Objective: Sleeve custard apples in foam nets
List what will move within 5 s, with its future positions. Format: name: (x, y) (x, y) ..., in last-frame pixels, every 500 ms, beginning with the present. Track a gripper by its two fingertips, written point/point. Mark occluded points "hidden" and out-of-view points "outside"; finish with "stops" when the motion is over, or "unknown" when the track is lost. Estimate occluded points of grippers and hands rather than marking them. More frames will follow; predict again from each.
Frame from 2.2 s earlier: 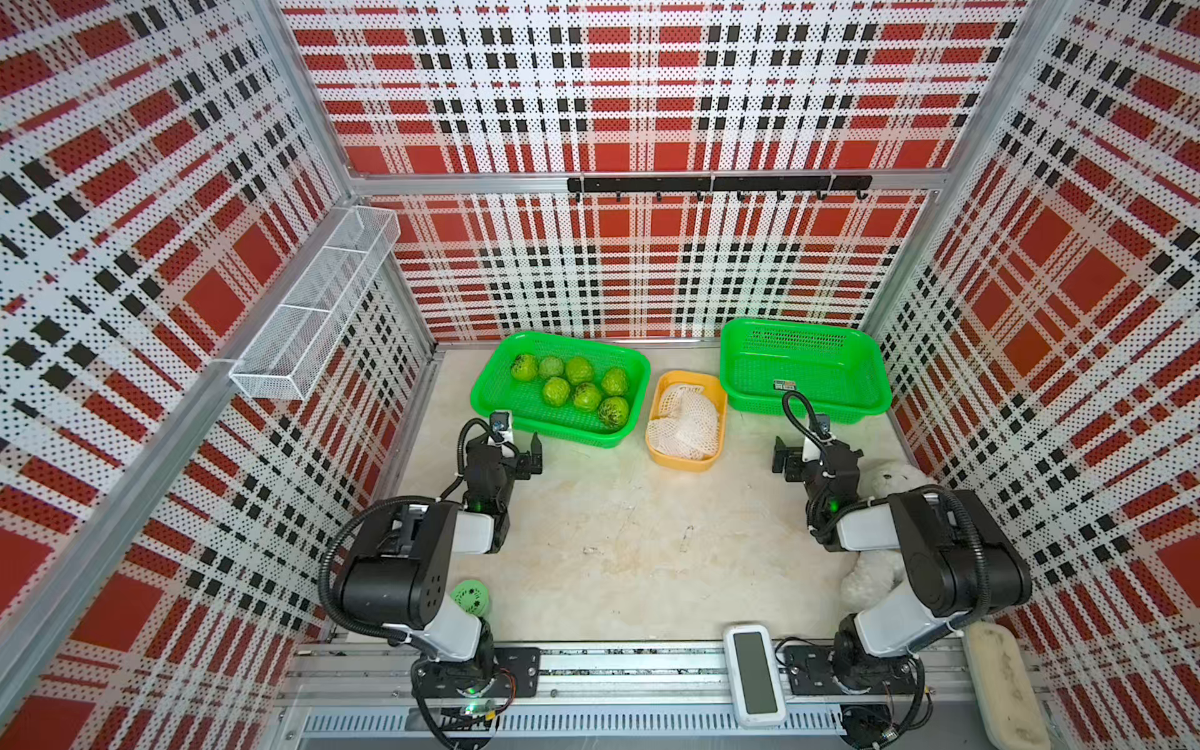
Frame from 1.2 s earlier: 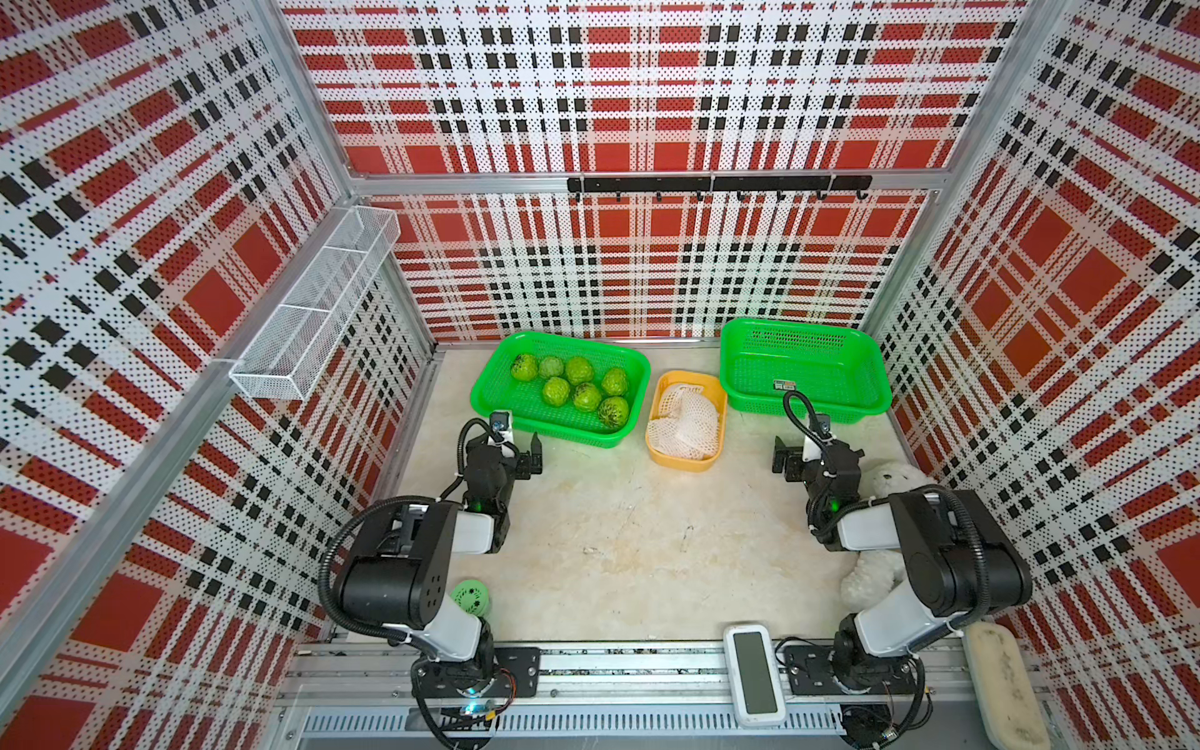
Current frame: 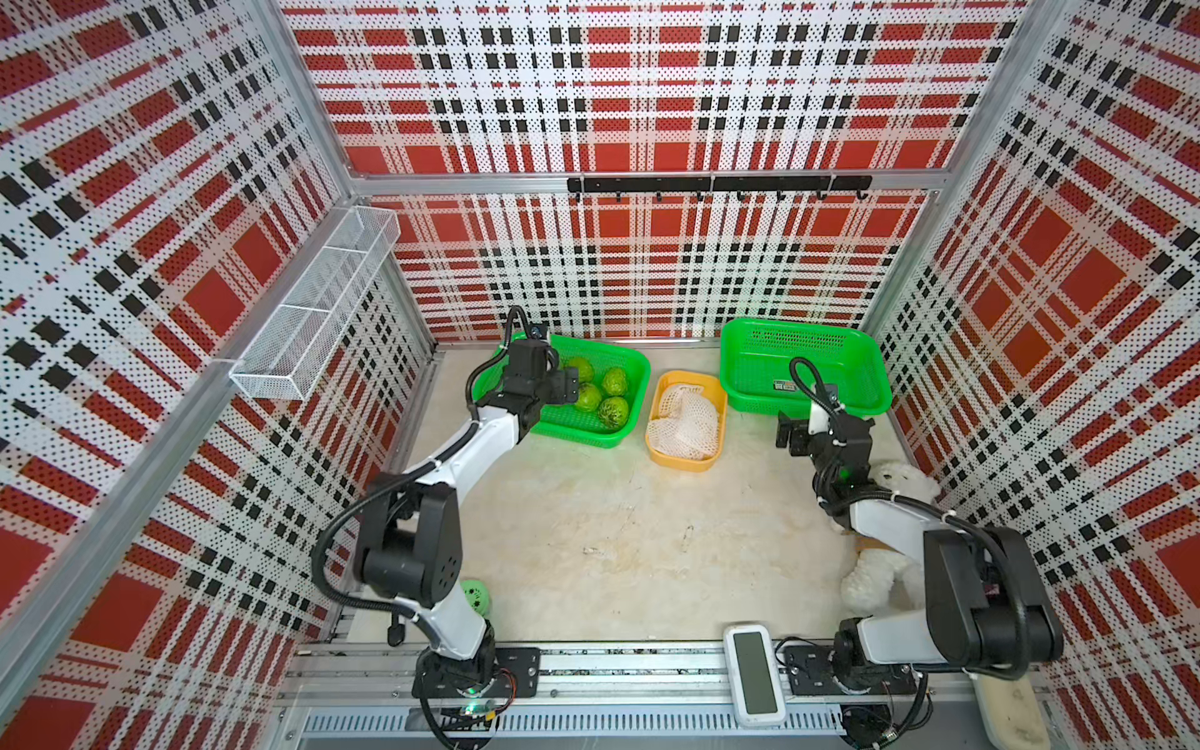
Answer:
green custard apple: hidden (557, 392) (559, 391) hidden hidden hidden (626, 546) stops
white foam net: (690, 418) (690, 418) (690, 418) (690, 418) (690, 418) (689, 418) (686, 418) (658, 417) (634, 425) (628, 449) (629, 445)
robot's left gripper: (527, 374)/(572, 375) (535, 381)/(572, 378) (548, 387)/(577, 383) (545, 377)/(571, 372) (568, 418)/(596, 420) (602, 524)/(631, 531) (611, 530)/(650, 542) (613, 472)/(653, 480) (582, 428)/(605, 432) (601, 429)/(611, 439) (603, 436)/(611, 447)
robot's right gripper: (780, 411)/(827, 409) (735, 400)/(780, 387) (725, 424)/(767, 409) (699, 420)/(736, 415) (684, 419)/(714, 415) (692, 412)/(698, 411) (694, 404)/(695, 403) (677, 404)/(679, 403) (659, 435)/(659, 433) stops

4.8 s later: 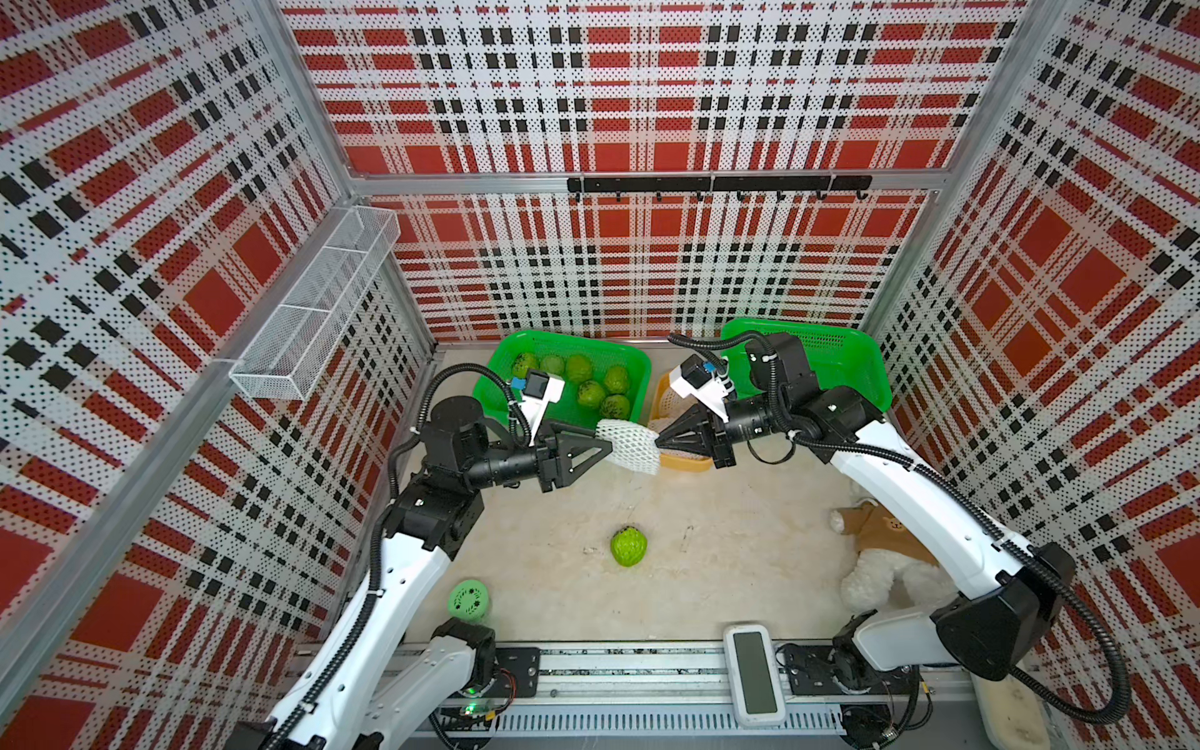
white foam net: (628, 446) (630, 442) (617, 439) (620, 440) (619, 447) (617, 457) (615, 469) (617, 507) (619, 535) stops
robot's left gripper: (603, 436)/(611, 448) (610, 439)/(611, 440) (595, 434)/(596, 435) (595, 436)/(595, 438) (597, 431)/(596, 432) (595, 435)/(595, 436) (608, 475)/(609, 476) (612, 526)/(613, 527) (630, 529)/(631, 529) (612, 533)/(614, 534) (617, 533)/(618, 534)
robot's right gripper: (656, 444)/(656, 443) (655, 443)/(655, 437) (676, 436)/(677, 423) (658, 451)/(657, 449) (638, 468)/(637, 466) (630, 469)/(625, 425) (668, 483)/(688, 445) (674, 512)/(699, 477) (661, 540)/(679, 496) (644, 562)/(657, 514) (646, 563)/(659, 515)

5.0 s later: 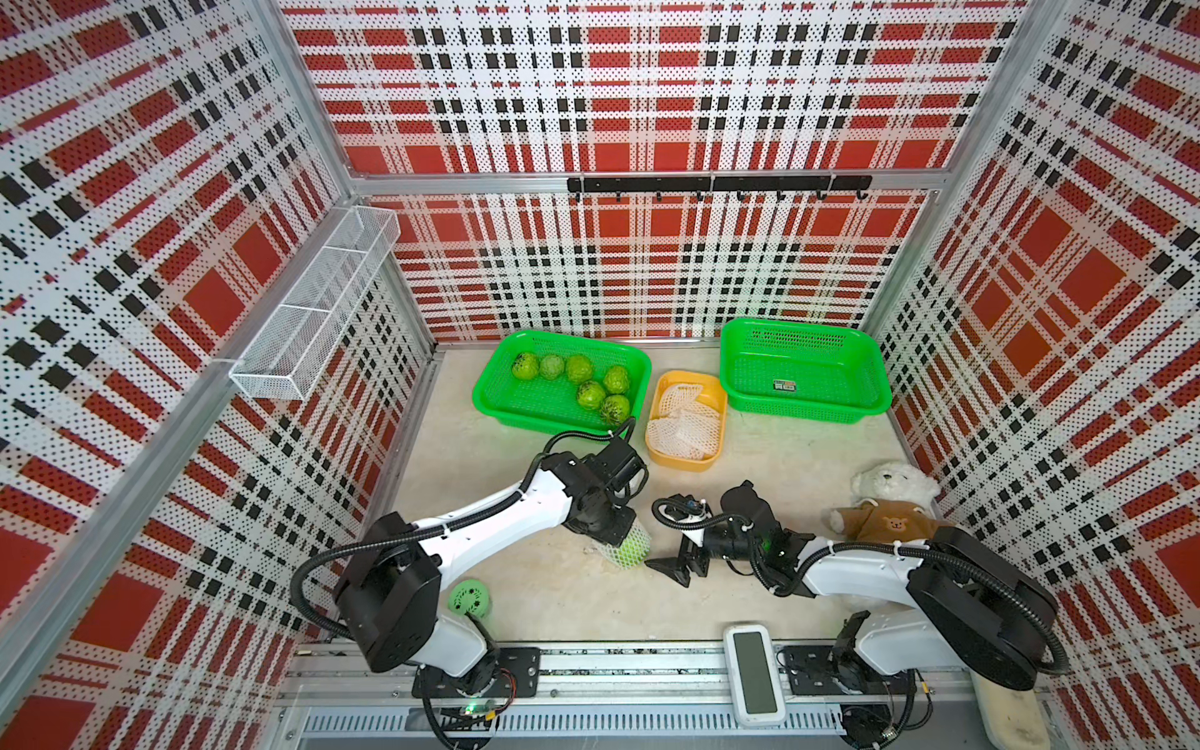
green custard apple: (630, 547) (631, 547) (632, 547) (630, 546) (628, 544) (622, 529) (649, 506) (674, 510) stops
white foam net: (623, 542) (624, 543) (626, 544) (625, 544) (623, 544) (615, 530) (645, 500) (670, 502) stops
robot's left gripper: (614, 533)/(615, 534) (631, 541)/(632, 541) (633, 538)/(634, 539) (634, 532)/(635, 533) (614, 521)/(642, 531) (609, 474)/(642, 493) (614, 469)/(640, 507) (653, 492)/(670, 550) (665, 482)/(677, 547) (669, 495)/(680, 559) (670, 496)/(685, 539)
robot's right gripper: (646, 563)/(659, 515) (635, 568)/(649, 519) (627, 570)/(646, 525) (618, 563)/(639, 520) (619, 556)/(633, 527) (607, 543)/(613, 510) (646, 525)/(650, 502) (671, 521)/(677, 510) (679, 536)/(682, 527) (674, 528)/(677, 520) (669, 522)/(675, 518)

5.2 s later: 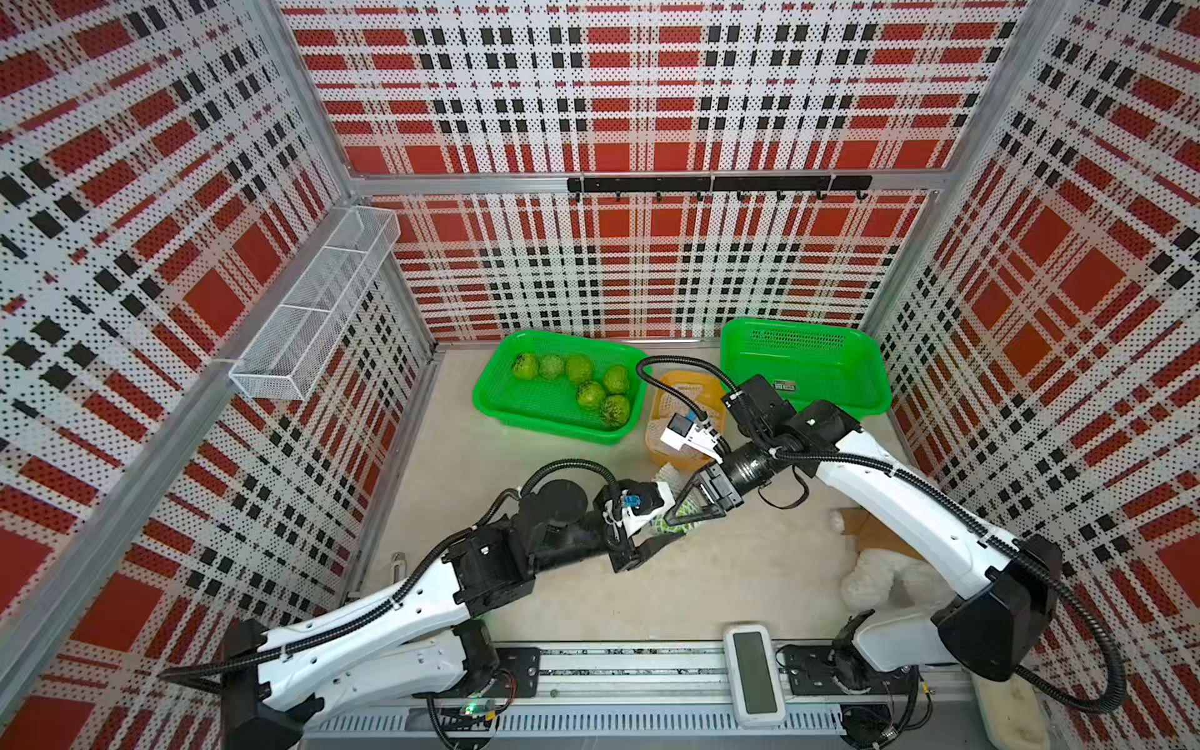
green custard apple: (675, 512) (656, 497) (644, 493) (649, 507) (651, 511) (648, 505) (649, 511) (649, 510) (650, 495) hidden hidden
white foam net: (671, 502) (655, 490) (648, 495) (651, 511) (650, 515) (646, 511) (650, 517) (649, 516) (648, 497) (686, 424) hidden
robot's left gripper: (665, 492)/(681, 530) (643, 477)/(664, 511) (635, 472)/(652, 505) (656, 500)/(661, 536) (651, 494)/(657, 531) (644, 485)/(654, 521) (651, 497)/(657, 535) (650, 497)/(656, 535) (641, 476)/(657, 535) (609, 450)/(640, 501) (603, 452)/(636, 502)
robot's right gripper: (667, 519)/(672, 514) (665, 520)/(669, 511) (688, 525)/(685, 493) (676, 548)/(668, 490) (661, 538)/(658, 495) (678, 532)/(675, 472) (677, 541)/(661, 482) (659, 531)/(652, 497) (656, 518)/(654, 488) (681, 424)/(699, 406) (756, 359)/(778, 353)

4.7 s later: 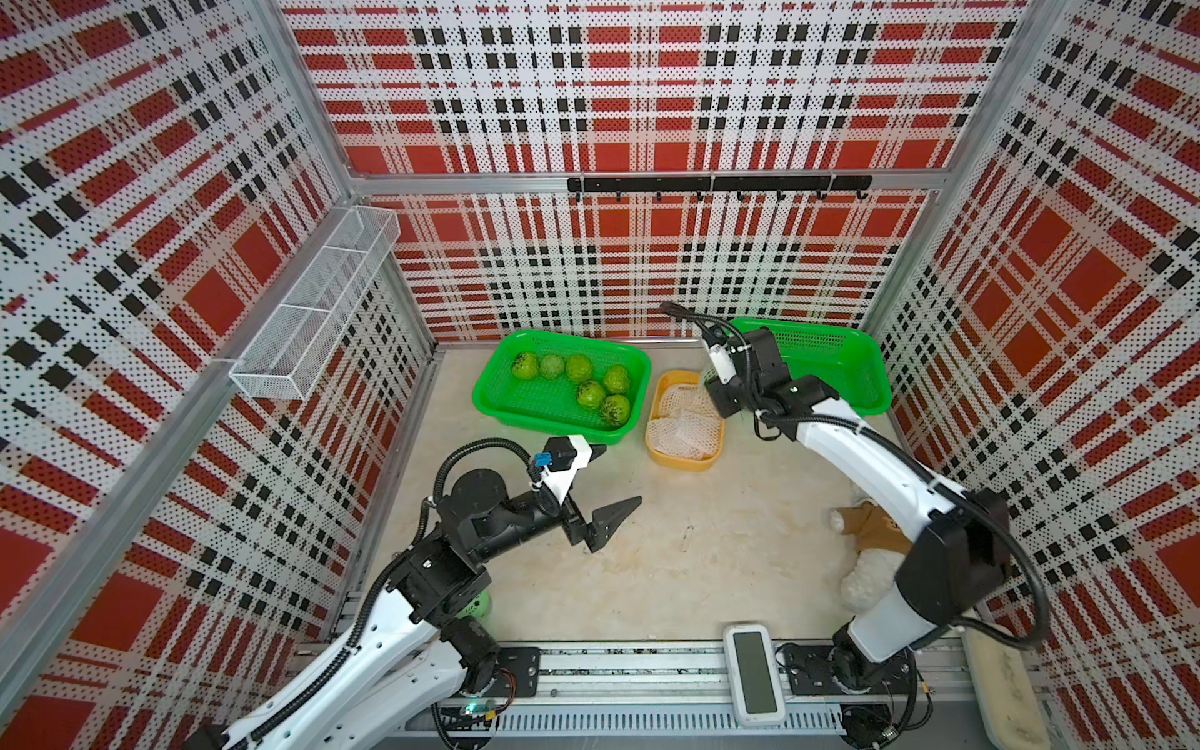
green custard apple: (591, 396) (591, 396) (591, 396) (591, 396) hidden hidden hidden hidden hidden (600, 499) (615, 524)
white foam net: (713, 384) hidden hidden (750, 355) (755, 358) (759, 360) hidden hidden (759, 360) stops
robot's left gripper: (606, 449)/(639, 499) (607, 453)/(639, 502) (616, 457)/(647, 503) (617, 454)/(651, 495) (593, 413)/(636, 432) (580, 388)/(618, 392) (579, 388)/(610, 388) (580, 392)/(605, 392) (558, 390)/(583, 389) (565, 450)/(593, 452) (605, 531)/(631, 541)
robot's right gripper: (713, 385)/(735, 373) (767, 343)/(789, 341) (753, 354)/(773, 356) (741, 349)/(781, 353) (744, 326)/(787, 326) (725, 346)/(768, 342) (695, 409)/(732, 396) (676, 426)/(712, 412) (655, 442)/(687, 429) (648, 428)/(668, 420) (657, 424)/(660, 423)

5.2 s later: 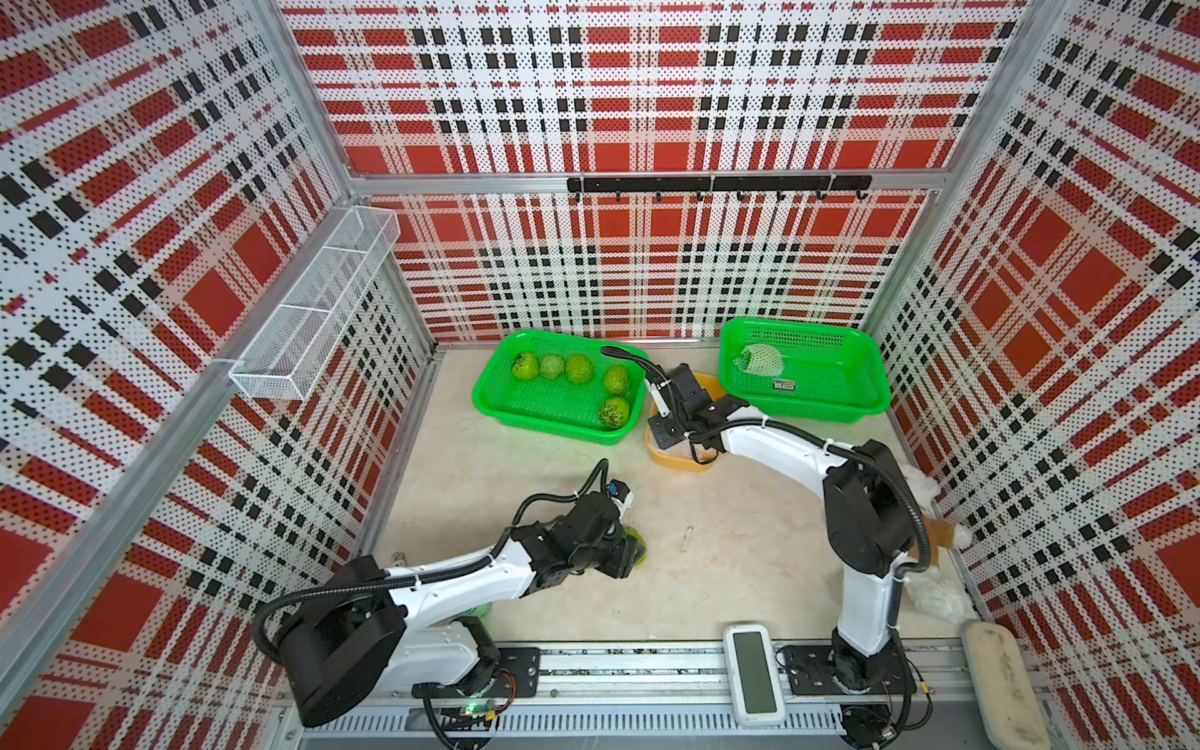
white foam net: (679, 437) (668, 433) (653, 418) (661, 411) (670, 406) (647, 388) (631, 390) (629, 408) (628, 421) (636, 453) (636, 462)
robot's left gripper: (615, 539)/(640, 550) (614, 534)/(654, 553) (603, 491)/(636, 509) (600, 478)/(630, 495) (610, 477)/(638, 493) (609, 457)/(631, 471) (623, 429)/(632, 451) (636, 424)/(639, 437) (622, 436)/(622, 437) (633, 476)/(633, 478) (634, 486)/(635, 488)
robot's right gripper: (663, 422)/(664, 421) (659, 415)/(661, 414) (647, 395)/(648, 394) (693, 382)/(694, 382) (680, 382)/(681, 382) (656, 365)/(656, 364) (650, 360)/(649, 360) (645, 373)/(644, 373) (648, 388)/(646, 377) (669, 410)/(669, 399) (658, 444)/(658, 441)

